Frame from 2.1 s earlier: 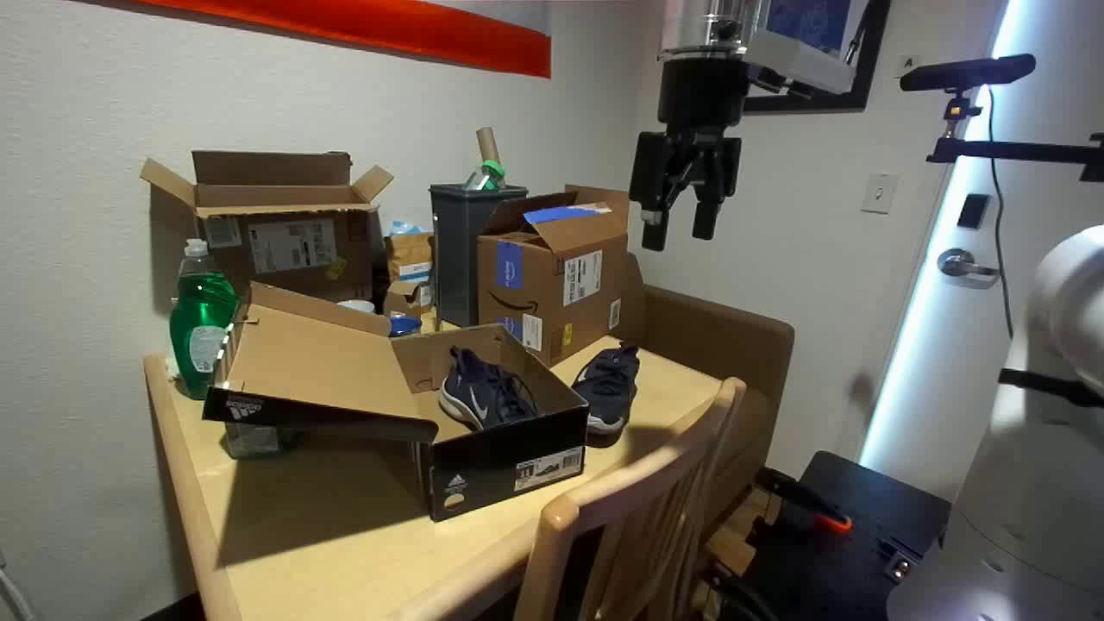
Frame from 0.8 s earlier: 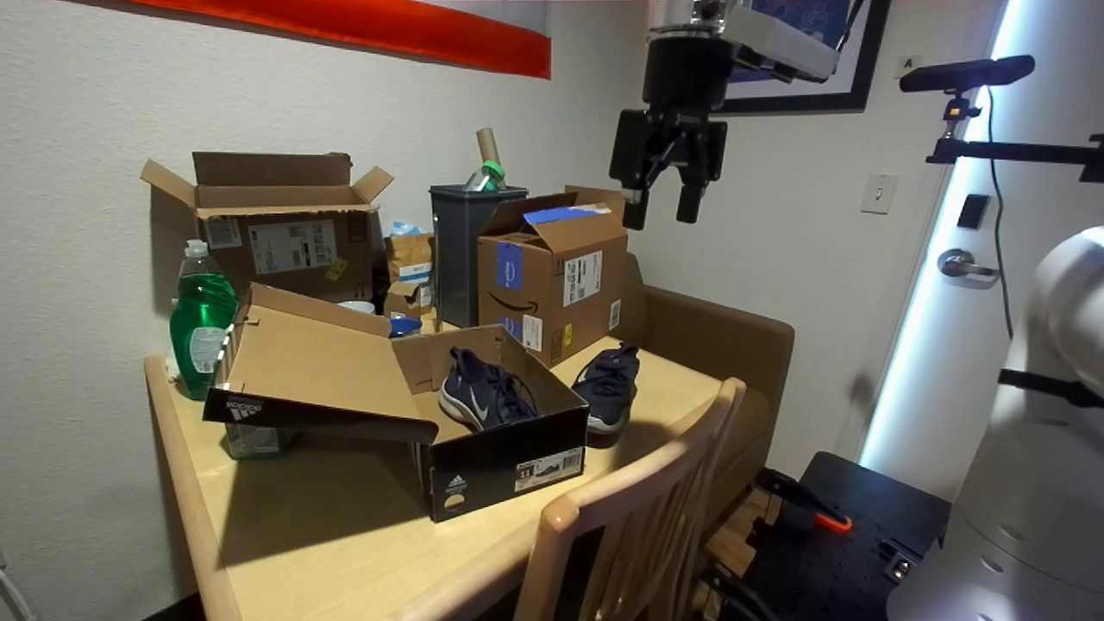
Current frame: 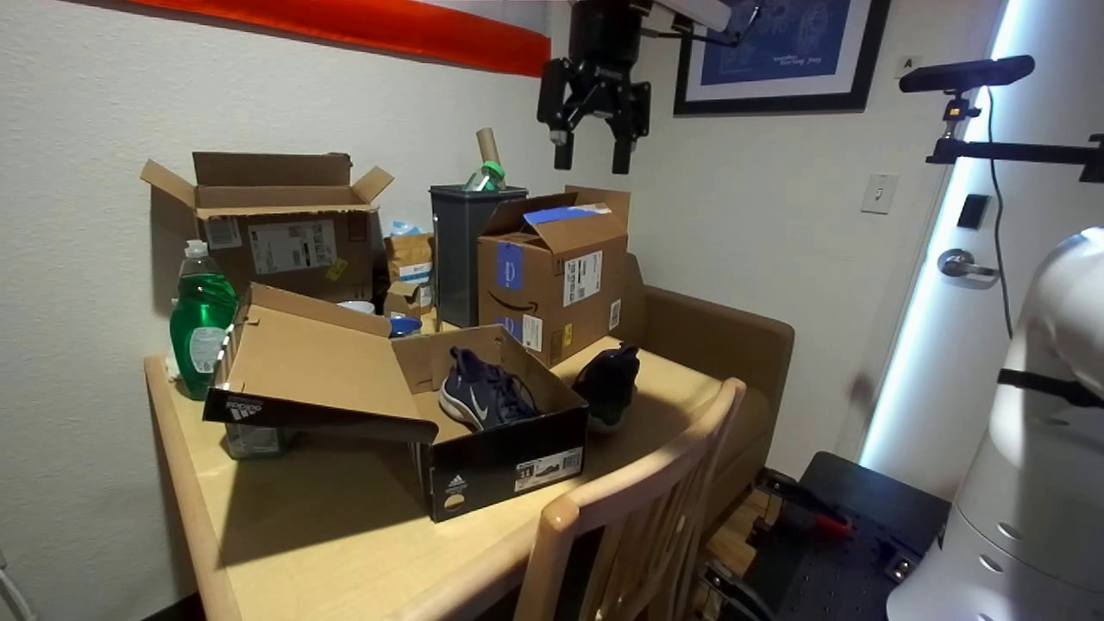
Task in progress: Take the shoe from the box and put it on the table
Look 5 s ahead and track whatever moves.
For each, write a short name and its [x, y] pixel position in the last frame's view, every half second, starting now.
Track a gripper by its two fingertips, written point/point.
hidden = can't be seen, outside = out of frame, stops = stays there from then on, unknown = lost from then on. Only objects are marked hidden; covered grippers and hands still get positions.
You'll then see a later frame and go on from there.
gripper: [615, 174]/[564, 169] [585, 188]/[533, 185] [583, 189]/[531, 186] [562, 234]/[510, 234] [532, 276]/[481, 281] [532, 322]/[480, 331] [535, 331]/[484, 340] [526, 331]/[476, 339] [510, 342]/[463, 351] [509, 356]/[465, 367] [503, 366]/[459, 378]

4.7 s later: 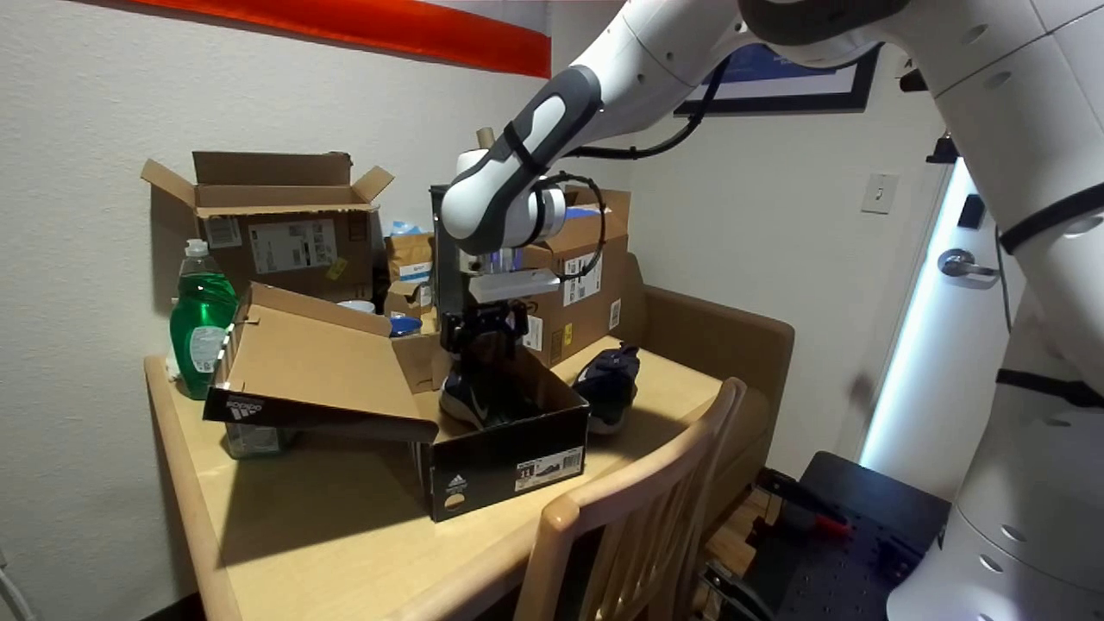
navy sneaker with white sole: [495, 404] [494, 405] [492, 405] [497, 397] [513, 376] [534, 355] [557, 337] [586, 329] [614, 337] [631, 334] [665, 329]
gripper: [508, 359]/[464, 370] [500, 373]/[459, 385] [491, 382]/[474, 387] [493, 378]/[486, 380] [503, 346]/[496, 349] [507, 309]/[499, 311] [532, 289]/[524, 290] [574, 300]/[566, 301] [597, 307]/[589, 307] [620, 303]/[613, 304] [657, 297]/[649, 297]

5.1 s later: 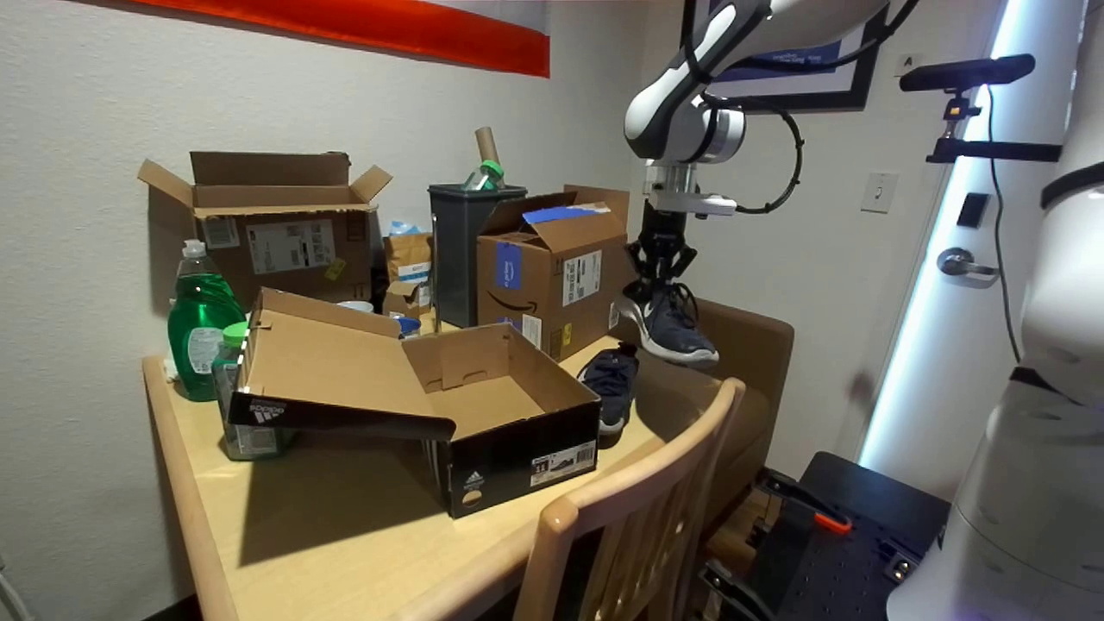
navy sneaker with white sole: [669, 328] [659, 350] [651, 364] [643, 366] [643, 367] [643, 369] [656, 370] [662, 374] [654, 379] stops
gripper: [658, 299]/[651, 298] [660, 331]/[652, 330] [669, 348]/[661, 346] [658, 349]/[650, 347] [653, 352]/[645, 350] [657, 354]/[649, 352] [675, 351]/[667, 349] [682, 358]/[674, 356] [670, 363]/[662, 361] [660, 363]/[652, 361] [661, 361]/[646, 358]

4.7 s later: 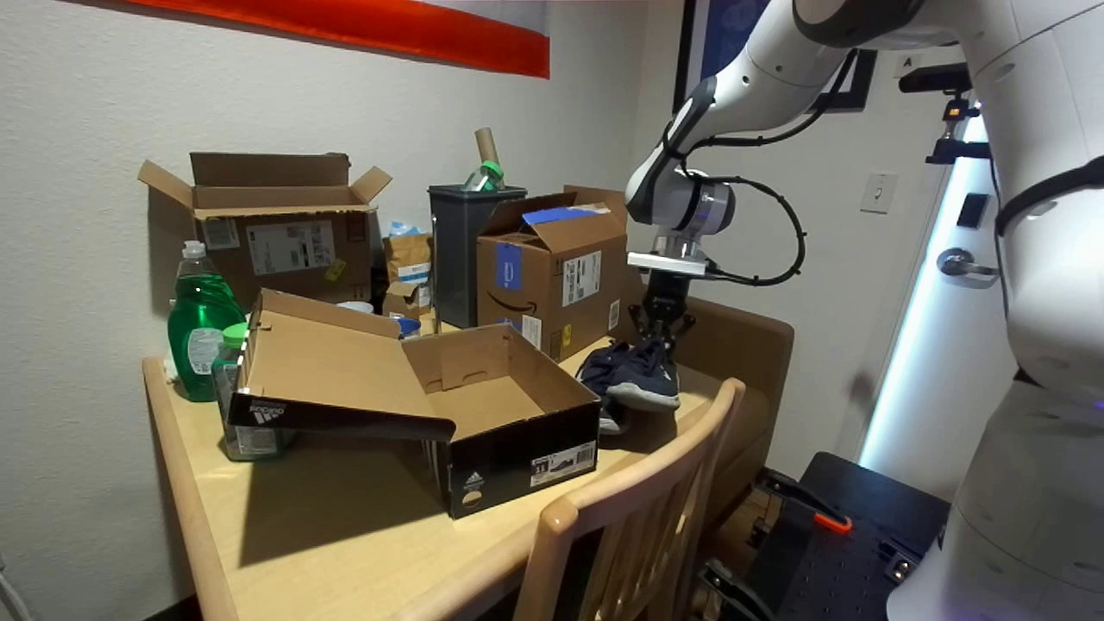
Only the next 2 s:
navy sneaker with white sole: [645, 378] [648, 385] [652, 392] [661, 398] [661, 398]
gripper: [658, 361]/[650, 359] [667, 362]/[641, 356] [673, 353]/[629, 343] [662, 330]/[617, 321] [636, 299]/[588, 294]

